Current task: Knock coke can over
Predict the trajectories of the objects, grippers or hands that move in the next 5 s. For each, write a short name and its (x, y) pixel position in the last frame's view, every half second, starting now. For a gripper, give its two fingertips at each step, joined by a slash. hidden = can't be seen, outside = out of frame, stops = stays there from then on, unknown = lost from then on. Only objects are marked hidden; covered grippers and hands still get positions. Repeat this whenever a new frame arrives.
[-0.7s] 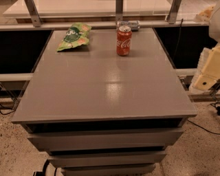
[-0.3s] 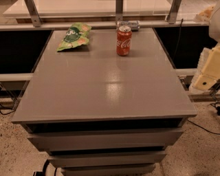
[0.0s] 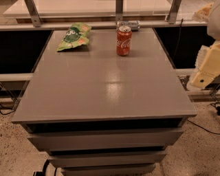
robot gripper: (191, 88)/(194, 18) (171, 77)/(177, 18) (156, 70)/(165, 22) (142, 64)/(155, 27) (128, 58)/(145, 32) (128, 59)/(145, 33) (126, 59)/(144, 34) (125, 58)/(144, 36) (122, 55)/(143, 36) (119, 52)/(139, 35) (114, 50)/(134, 33)

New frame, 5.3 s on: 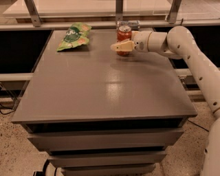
red coke can: (124, 41) (123, 40) (122, 39) (122, 37) (122, 35) (123, 36) (125, 42) (128, 50) (130, 54) (128, 57) (125, 63)
robot gripper: (112, 47)/(128, 34) (112, 44)/(121, 36) (113, 42)/(119, 36) (114, 43)/(119, 36) (116, 44)/(119, 37) (119, 46)/(120, 38) (124, 53)/(124, 44) (128, 61)/(127, 50) (130, 65)/(128, 53) (131, 70)/(128, 53) (136, 77)/(127, 48)

